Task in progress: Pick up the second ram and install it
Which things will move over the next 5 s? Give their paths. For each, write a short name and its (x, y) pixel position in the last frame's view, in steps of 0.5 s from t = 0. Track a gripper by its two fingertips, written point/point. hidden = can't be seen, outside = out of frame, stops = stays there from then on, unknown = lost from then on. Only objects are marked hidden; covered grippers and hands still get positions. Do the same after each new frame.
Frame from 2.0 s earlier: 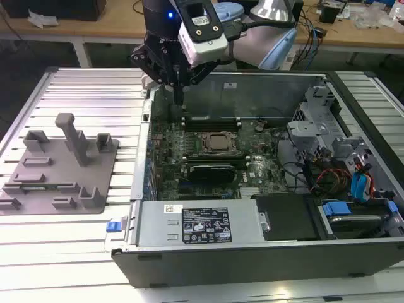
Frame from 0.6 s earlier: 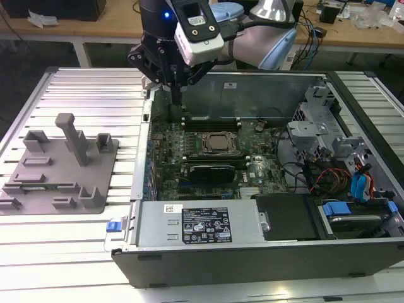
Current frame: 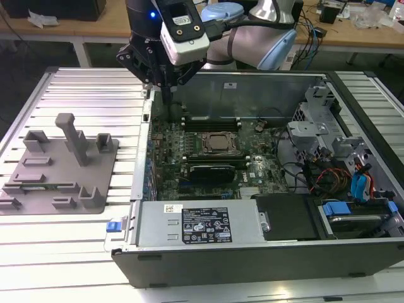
gripper: (166, 112)/(166, 112) (160, 112)/(160, 112) (153, 112)/(153, 112) (147, 112)/(147, 112) (141, 113)/(141, 113) (134, 113)/(134, 113) (127, 113)/(127, 113) (120, 113)/(120, 113) (110, 113)/(110, 113) (100, 113)/(100, 113) (90, 113)/(90, 113)

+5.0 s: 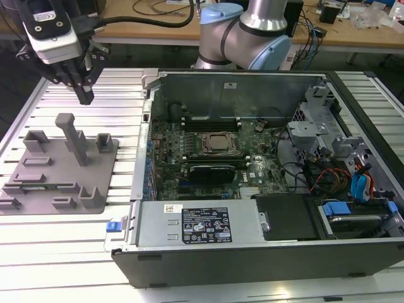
gripper: (90, 113)/(90, 113) (82, 113)/(82, 113) (75, 113)/(75, 113) (67, 114)/(67, 114) (56, 114)/(56, 114) (46, 114)/(46, 114) (38, 114)/(38, 114) (29, 114)/(29, 114) (17, 114)/(17, 114) (12, 118)/(12, 118) (13, 121)/(13, 121)

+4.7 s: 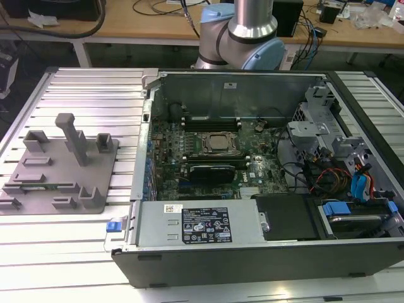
gripper: (13, 120)/(13, 120) (13, 122)/(13, 122) (3, 123)/(3, 123) (4, 126)/(4, 126) (5, 134)/(5, 134) (9, 141)/(9, 141) (11, 145)/(11, 145) stops

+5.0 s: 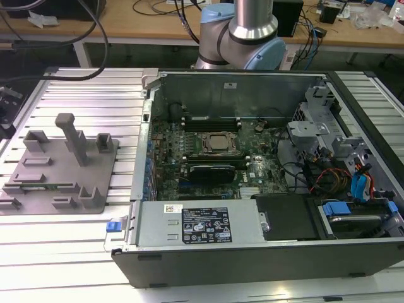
gripper: (12, 146)/(12, 146) (11, 147)/(11, 147) (11, 148)/(11, 148) (10, 149)/(10, 149) (10, 149)/(10, 149) (10, 150)/(10, 150) (10, 151)/(10, 151) (10, 152)/(10, 152) (10, 153)/(10, 153) (12, 153)/(12, 153) (15, 156)/(15, 156)

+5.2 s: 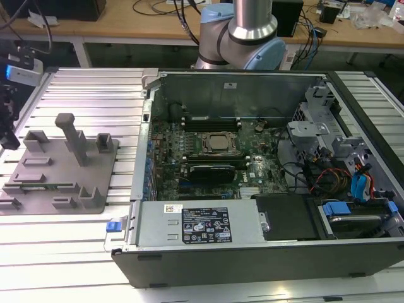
gripper: (16, 157)/(16, 157) (20, 159)/(20, 159) (23, 163)/(23, 163) (25, 166)/(25, 166) (26, 169)/(26, 169) (25, 174)/(25, 174) (27, 179)/(27, 179) (28, 183)/(28, 183) (29, 186)/(29, 186) (30, 185)/(29, 187) (34, 184)/(30, 194)

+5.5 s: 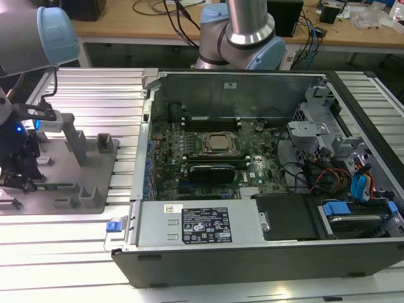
green RAM stick: (40, 187) (40, 187) (40, 187) (40, 187) (39, 186) (39, 185) (37, 183) (34, 179) (31, 174) (28, 169) (26, 167)
gripper: (37, 188)/(33, 198) (37, 189)/(33, 199) (37, 189)/(33, 199) (36, 192)/(34, 196) (35, 194)/(35, 194) (34, 193)/(34, 193) (34, 193)/(34, 193) (33, 192)/(33, 192) (29, 186)/(29, 186) (24, 179)/(24, 179) (18, 172)/(18, 172)

